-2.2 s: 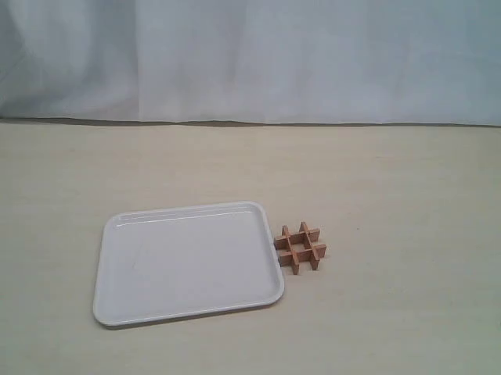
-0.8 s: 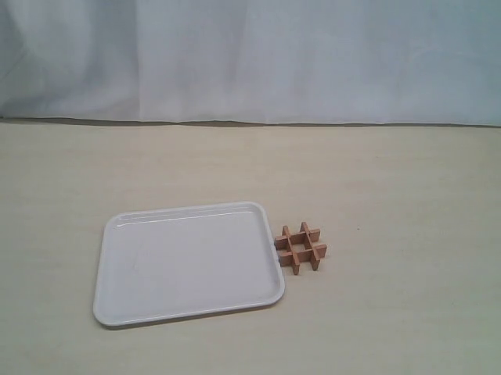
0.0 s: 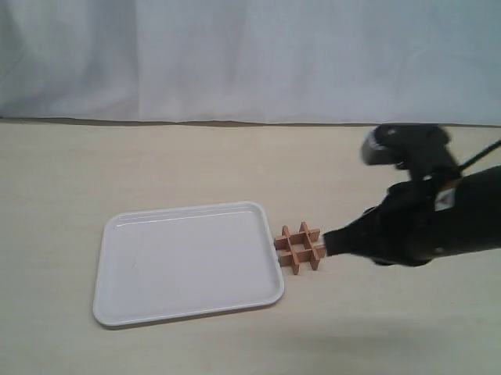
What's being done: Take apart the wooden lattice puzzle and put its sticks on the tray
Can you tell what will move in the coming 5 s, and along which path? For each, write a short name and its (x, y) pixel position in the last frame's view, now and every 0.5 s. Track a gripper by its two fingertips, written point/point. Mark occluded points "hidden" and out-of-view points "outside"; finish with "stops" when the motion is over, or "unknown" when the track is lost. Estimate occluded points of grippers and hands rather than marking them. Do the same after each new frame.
white tray: (188, 262) (188, 262) (188, 262) (188, 262) (188, 262) (182, 264) (171, 266) stops
notched wooden stick: (309, 245) (309, 245) (309, 245) (309, 245) (308, 242) (306, 237) (292, 232) (240, 229) (187, 225) (193, 231) (214, 240)
notched wooden stick: (297, 238) (297, 238) (297, 238) (297, 238) (296, 235) (293, 234) (287, 234) hidden hidden hidden hidden
robot's right gripper: (357, 238)/(360, 238) (300, 274)/(303, 273) (303, 271)/(324, 262) (302, 268)/(323, 260) (305, 259)/(325, 253) (309, 255)/(313, 254) (310, 241)/(314, 240) (311, 209)/(316, 207) (204, 234)/(208, 231) (198, 261)/(203, 258) (223, 256)/(230, 252)

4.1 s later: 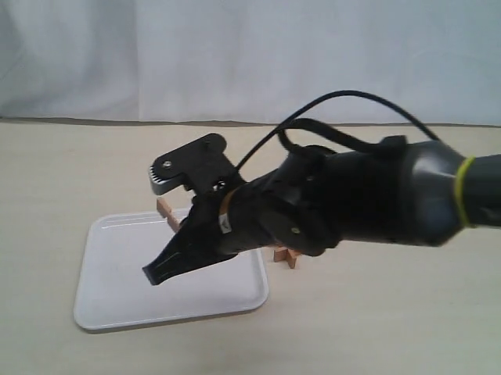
notched wooden stick: (177, 224) (197, 233) (218, 242) (234, 248) stops
notched wooden stick: (284, 245) (284, 245) (284, 245) (284, 245) (284, 245) (284, 245) (284, 245) (284, 245) (284, 245) (283, 246) (285, 233)
robot's right gripper: (187, 243)/(191, 239) (213, 257)/(217, 254) (220, 259)/(233, 251) (200, 226)/(229, 211) (252, 236)/(281, 216) (293, 245)/(322, 232) (284, 267)/(311, 254) (276, 263)/(302, 250) (279, 262)/(306, 252) (288, 267)/(294, 265) (291, 259)/(295, 257)

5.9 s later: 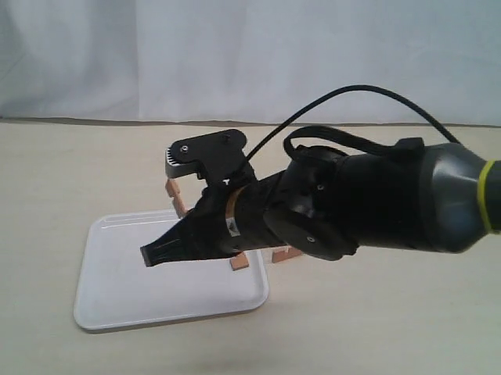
notched wooden stick: (182, 210) (161, 243) hidden hidden (186, 259) stops
robot's right gripper: (192, 236)/(197, 234) (164, 268)/(169, 266) (178, 283)/(195, 278) (208, 251)/(246, 233) (330, 299)/(333, 296) (325, 226)/(327, 224) (294, 251)/(317, 229) (288, 266)/(296, 234) (298, 270)/(294, 236) (297, 260)/(293, 232) (299, 270)/(295, 243)

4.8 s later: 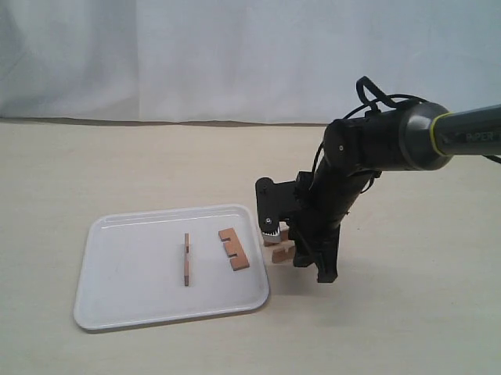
notched wooden stick: (294, 251) (297, 259) (298, 258) (298, 258) (298, 258) (298, 258) (298, 258) (297, 236) (170, 229) (135, 258) (126, 279)
robot's right gripper: (299, 266)/(295, 239) (298, 267)/(296, 256) (275, 237)/(275, 234) (201, 228)/(202, 225) (289, 239)/(303, 216) (299, 264)/(306, 239) (300, 268)/(304, 251) (301, 256)/(302, 252) (162, 228)/(165, 225) (132, 272)/(136, 270) (117, 269)/(151, 254)

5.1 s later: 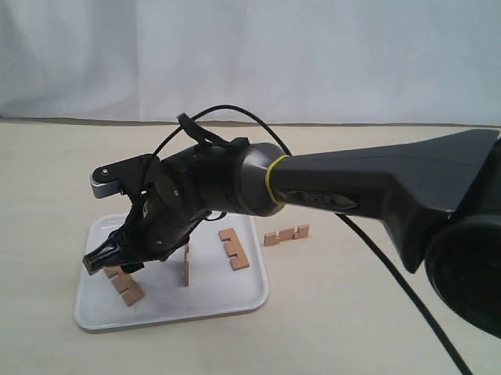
notched wooden stick: (287, 235) (287, 235) (287, 235) (287, 235) (286, 236) (286, 241) (283, 235) (283, 235) (284, 235) (284, 234) (216, 217)
robot's right gripper: (119, 267)/(153, 251) (168, 246)/(171, 243) (266, 212)/(268, 210) (288, 219)/(300, 201) (293, 248)/(291, 214) (292, 252)/(290, 236) (287, 220)/(288, 217) (284, 232)/(290, 210) (284, 248)/(287, 222) (284, 236)/(284, 233) (237, 208)/(238, 205)

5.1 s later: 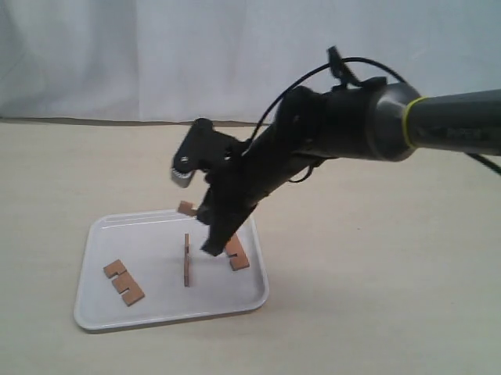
notched wooden stick: (203, 214) (175, 231) (147, 249) (142, 261) (142, 267) stops
robot's right gripper: (203, 219)/(204, 216) (121, 244)/(124, 242) (134, 254)/(138, 252) (124, 264)/(152, 246) (258, 212)/(260, 210) (417, 225)/(420, 224) (475, 197)/(479, 197) outside outside outside outside

